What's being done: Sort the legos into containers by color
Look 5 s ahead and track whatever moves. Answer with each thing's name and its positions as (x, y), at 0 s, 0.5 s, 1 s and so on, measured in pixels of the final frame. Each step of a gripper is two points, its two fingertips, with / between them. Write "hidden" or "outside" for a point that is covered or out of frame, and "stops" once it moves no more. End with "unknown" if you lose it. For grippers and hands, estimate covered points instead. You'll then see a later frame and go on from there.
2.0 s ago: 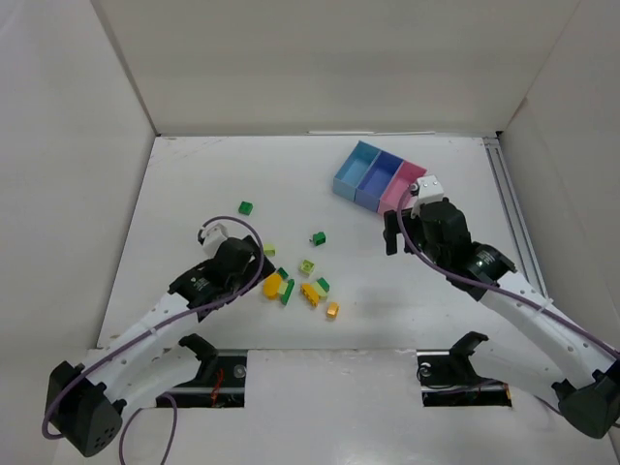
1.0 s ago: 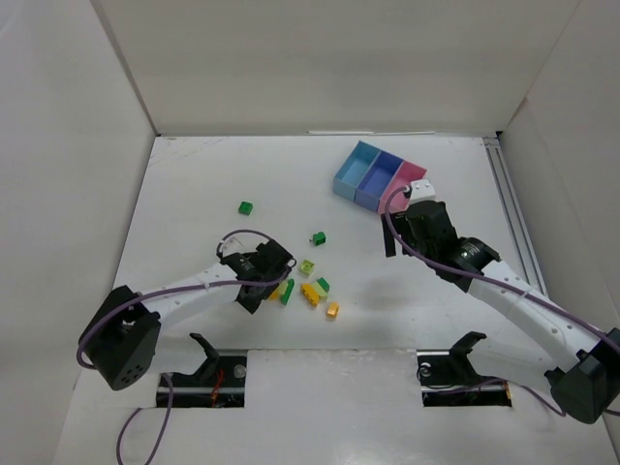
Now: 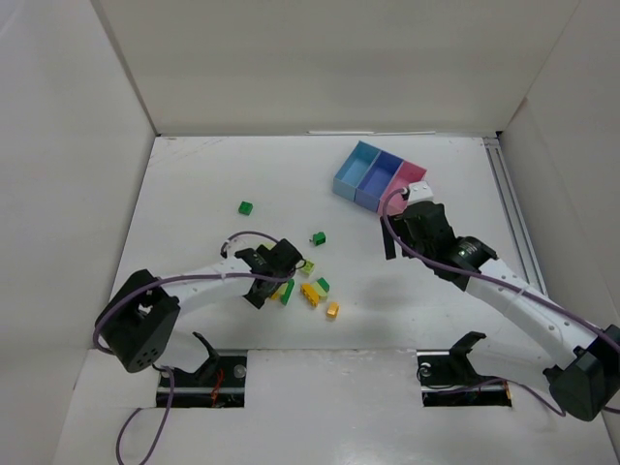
rounded orange brick: (272, 285) hidden hidden hidden (296, 199) (305, 197) (306, 198) (304, 199) (288, 196) hidden (292, 187)
small lime brick: (282, 288) hidden hidden hidden hidden hidden hidden hidden (338, 221) (355, 219) (363, 226)
long dark green plate: (288, 292) (289, 293) (289, 293) (298, 263) (314, 212) (322, 210) (323, 210) (322, 211) (344, 221) (362, 222) (370, 229)
robot's left gripper: (262, 294)/(279, 275) (269, 298)/(287, 279) (269, 297)/(285, 281) (279, 262)/(294, 246) (291, 214)/(306, 200) (300, 211)/(315, 198) (301, 212)/(316, 199) (299, 213)/(313, 200) (292, 213)/(303, 203) (294, 209)/(306, 200) (265, 211)/(290, 192)
robot's right gripper: (389, 241)/(423, 233) (390, 243)/(424, 235) (390, 243)/(424, 235) (374, 248)/(403, 231) (336, 254)/(352, 230) (321, 228)/(336, 204) (315, 217)/(327, 202) (317, 213)/(322, 206) (338, 222)/(344, 215) (361, 220)/(367, 213) (365, 226)/(372, 220)

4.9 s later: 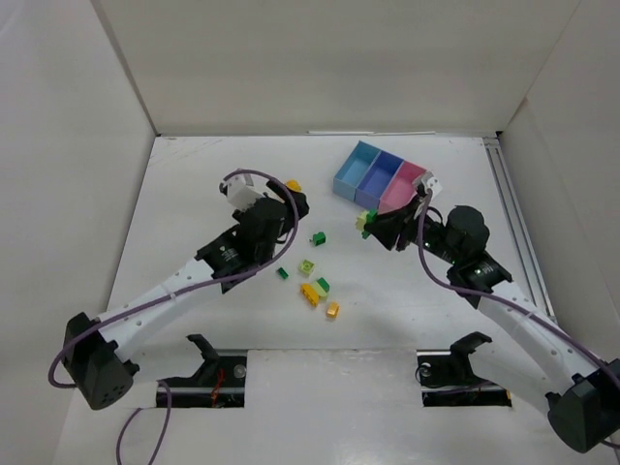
rounded orange brick: (292, 188) (294, 184) (295, 182) (295, 182) hidden (339, 131) (355, 148) (362, 160) stops
small lime brick: (362, 221) (366, 238) hidden (369, 251) (369, 251) (369, 251) (369, 251) (369, 251) hidden hidden hidden
long dark green plate: (369, 224) (371, 241) (374, 252) (374, 253) (373, 252) (373, 251) (373, 251) (373, 251) (373, 251) hidden hidden
robot's left gripper: (278, 212)/(301, 194) (268, 194)/(300, 186) (274, 176)/(304, 174) (280, 180)/(304, 178) (290, 181)/(299, 180) (316, 143)/(325, 145) (351, 158)/(360, 160) (340, 154)/(366, 161) (317, 149)/(349, 156) (287, 190)/(320, 191) (278, 197)/(311, 196)
robot's right gripper: (365, 224)/(372, 217) (365, 243)/(374, 240) (369, 249)/(379, 245) (365, 250)/(386, 242) (365, 236)/(390, 227) (387, 231)/(414, 225) (396, 232)/(423, 227) (394, 236)/(421, 230) (366, 255)/(389, 246) (367, 255)/(382, 250) (367, 250)/(377, 247)

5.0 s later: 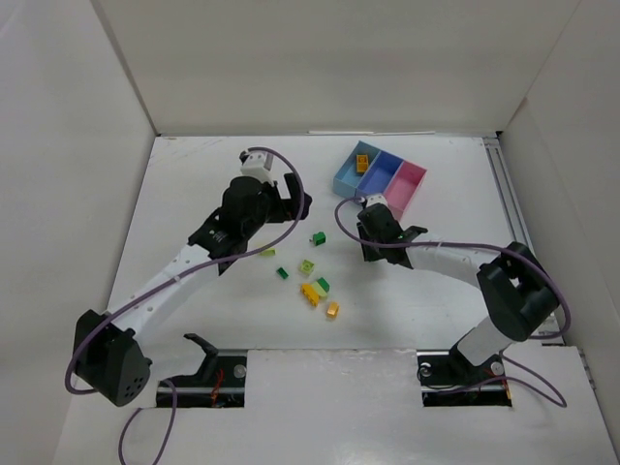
small lime brick: hidden hidden (337, 259) (332, 259) (334, 252) (331, 215) (373, 163) hidden (380, 185) (372, 187) (370, 188)
long dark green plate: hidden hidden (344, 259) (340, 260) (343, 252) (374, 225) hidden hidden hidden (427, 203) (407, 189)
robot's left gripper: (277, 198)/(310, 197) (305, 237)/(324, 260) (322, 242)/(330, 272) (332, 248)/(338, 269) (334, 248)/(337, 258) (323, 222)/(329, 229) (373, 163)/(379, 167) (385, 166)/(392, 169) (378, 163)/(390, 168) (360, 170)/(386, 181) (308, 178)/(341, 189)
robot's right gripper: (367, 250)/(377, 247) (348, 243)/(352, 234) (344, 266)/(342, 254) (338, 266)/(335, 254) (341, 257)/(340, 246) (372, 228)/(375, 220) (428, 205)/(439, 204) (440, 211)/(451, 211) (439, 214)/(450, 214) (431, 205)/(441, 204) (401, 182)/(411, 182)

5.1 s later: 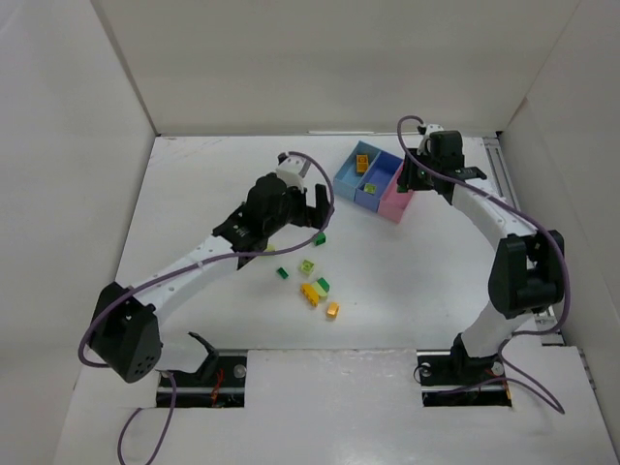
long dark green plate: (401, 184) (399, 194) hidden hidden hidden hidden hidden hidden hidden (402, 200) (402, 200)
wide lime brick: (319, 290) (319, 290) (319, 290) (319, 290) (319, 290) (319, 290) (319, 290) hidden hidden (339, 260) (343, 257)
small dark green brick: (323, 284) (323, 284) hidden hidden hidden (323, 284) (325, 284) hidden hidden (347, 256) hidden
robot's left gripper: (301, 198)/(333, 208) (289, 233)/(320, 241) (284, 251)/(316, 256) (296, 290)/(328, 300) (293, 290)/(325, 302) (298, 286)/(328, 301) (306, 291)/(324, 301) (307, 288)/(325, 299) (319, 257)/(333, 276) (325, 246)/(338, 267) (326, 240)/(339, 261)
robot's right gripper: (398, 181)/(408, 181) (393, 186)/(404, 187) (393, 187)/(409, 188) (397, 205)/(414, 205) (395, 216)/(411, 215) (395, 219)/(411, 217) (394, 216)/(410, 214) (392, 216)/(407, 213) (361, 235)/(373, 222) (336, 256)/(344, 239) (335, 251)/(339, 244)

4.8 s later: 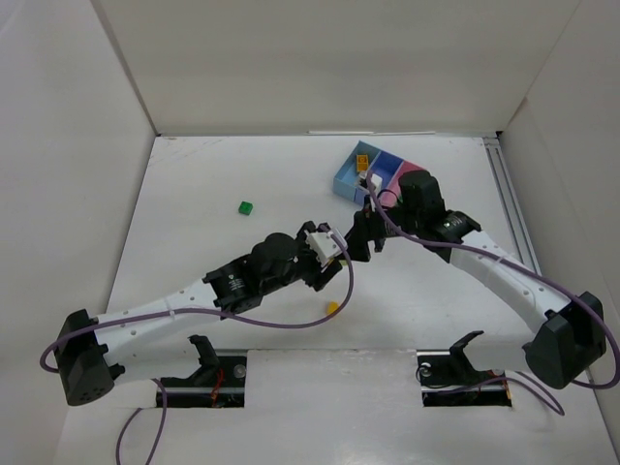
long yellow-orange brick: hidden (338, 252) (327, 236) (338, 177) hidden (352, 178) stops
wide lime brick: (341, 259) (347, 253) (345, 291) (345, 307) stops
small dark green brick: hidden (368, 238) (388, 225) (414, 214) (430, 210) (434, 209) hidden hidden hidden hidden hidden
small orange brick: (332, 310) (332, 310) (327, 316) (324, 320) stops
robot's left gripper: (327, 242)/(340, 263) (326, 237)/(340, 258) (315, 223)/(330, 240) (323, 170)/(340, 179) (348, 152)/(365, 156) (338, 154)/(367, 161) (286, 127)/(320, 133) (252, 161)/(286, 163) (229, 158)/(263, 159) (227, 136)/(258, 136) (228, 145)/(257, 144)
robot's right gripper: (334, 255)/(341, 241) (339, 248)/(342, 241) (384, 211)/(388, 207) (394, 207)/(401, 204) (422, 199)/(432, 198) (424, 200)/(434, 198) (413, 191)/(424, 190) (393, 171)/(403, 168) (383, 165)/(393, 162) (379, 159)/(389, 156) (379, 164)/(389, 161)

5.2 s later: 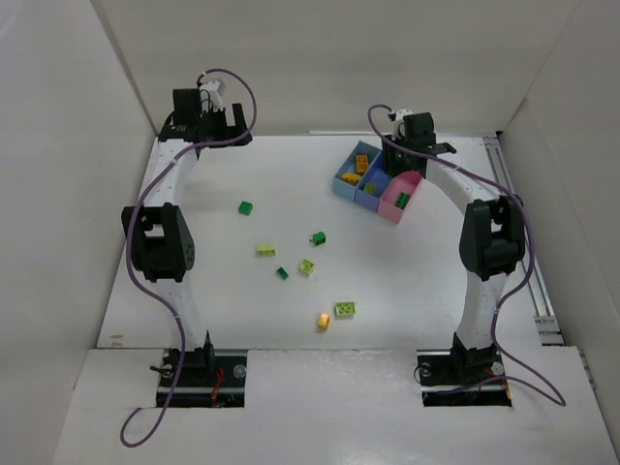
square dark green brick: (246, 207) (246, 207) (246, 207) (246, 207) (246, 207) (246, 207) (247, 209) hidden hidden hidden (393, 199)
robot's left gripper: (222, 139)/(251, 138) (221, 126)/(250, 124) (220, 136)/(249, 132) (227, 195)/(259, 189) (226, 215)/(255, 203) (231, 214)/(252, 205) (243, 212)/(255, 208) (327, 147)/(339, 146) (394, 166)/(404, 168) (398, 170)/(415, 174) (364, 179)/(394, 186)
robot's right gripper: (384, 167)/(395, 165) (403, 166)/(414, 166) (397, 168)/(417, 166) (363, 185)/(389, 174) (343, 230)/(368, 214) (356, 238)/(382, 225) (360, 241)/(387, 230) (414, 219)/(445, 223) (448, 227)/(479, 238) (452, 232)/(484, 243) (421, 234)/(452, 232)

